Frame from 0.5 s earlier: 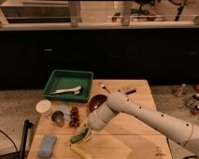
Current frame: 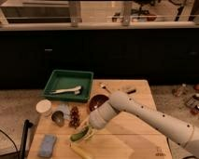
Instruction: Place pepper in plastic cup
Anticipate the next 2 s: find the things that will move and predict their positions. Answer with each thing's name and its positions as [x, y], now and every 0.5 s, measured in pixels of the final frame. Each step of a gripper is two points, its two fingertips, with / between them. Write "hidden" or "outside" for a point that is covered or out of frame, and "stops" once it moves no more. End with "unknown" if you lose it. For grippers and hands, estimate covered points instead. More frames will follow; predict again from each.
green pepper: [79, 135] [79, 134] [80, 135] [81, 133] [82, 132]
robot's right gripper: [82, 135]/[79, 132] [81, 135]/[79, 132] [84, 140]/[78, 128] [88, 145]/[78, 121] [87, 145]/[77, 121]

